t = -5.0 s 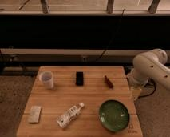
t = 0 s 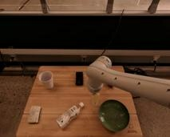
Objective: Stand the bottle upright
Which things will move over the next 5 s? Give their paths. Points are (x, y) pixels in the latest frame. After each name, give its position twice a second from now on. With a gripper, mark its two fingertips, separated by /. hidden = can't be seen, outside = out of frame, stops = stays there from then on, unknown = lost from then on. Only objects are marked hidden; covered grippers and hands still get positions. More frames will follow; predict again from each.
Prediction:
robot's right gripper: (94, 105)/(87, 87) (89, 106)/(82, 88) (85, 109)/(77, 91) (82, 110)/(74, 93) (81, 111)/(72, 94) (80, 112)/(71, 95) (79, 113)/(71, 97) (79, 114)/(71, 98) (79, 114)/(71, 98) (80, 115)/(72, 99) (80, 117)/(70, 102)

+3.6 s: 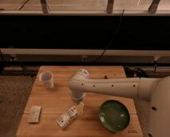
clear plastic bottle with white label: (70, 116) (70, 116) (70, 116) (70, 116) (70, 115) (70, 115) (70, 115) (70, 114) (70, 114) (70, 113) (72, 110)
robot's right gripper: (79, 114)/(71, 98) (80, 114)/(71, 98) (80, 115)/(71, 99) (80, 117)/(70, 102) (77, 114)/(71, 107) (77, 112)/(73, 107) (80, 116)/(70, 102) (82, 115)/(71, 101) (81, 115)/(71, 102) (76, 111)/(72, 106) (76, 107)/(76, 106)

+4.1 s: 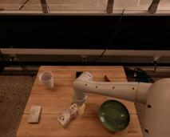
clear plastic bottle with white label: (70, 114) (70, 113) (73, 109) (74, 105) (73, 101) (71, 97) (70, 94) (69, 91) (69, 91) (67, 89) (67, 87)
robot's right gripper: (80, 114)/(71, 103) (76, 110)/(73, 107) (77, 106)/(76, 105) (78, 100)/(78, 99) (76, 96)/(75, 96) (72, 92)/(71, 91) (70, 89)/(69, 89) (68, 85)/(67, 85) (68, 85)/(67, 85) (65, 84)/(64, 84) (65, 82)/(64, 82)

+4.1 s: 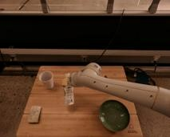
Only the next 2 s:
clear plastic bottle with white label: (69, 90) (67, 88) (67, 86) (67, 82) (67, 79)
robot's right gripper: (68, 85)/(67, 85) (65, 83)/(64, 83) (64, 81)/(63, 81) (64, 77)/(63, 78) (65, 77)/(64, 78)

